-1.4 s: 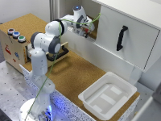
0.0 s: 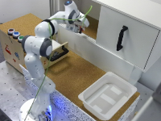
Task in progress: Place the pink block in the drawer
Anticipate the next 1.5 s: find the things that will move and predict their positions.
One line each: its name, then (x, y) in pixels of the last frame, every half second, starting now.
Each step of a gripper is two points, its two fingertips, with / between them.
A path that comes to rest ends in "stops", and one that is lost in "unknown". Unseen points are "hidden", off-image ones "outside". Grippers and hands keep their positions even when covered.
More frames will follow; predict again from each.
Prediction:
pink block: (81, 28) (69, 30) hidden (51, 39)
gripper: (83, 27)/(80, 26) (70, 29)/(67, 28) (57, 34)/(54, 33) (53, 36)/(49, 36)

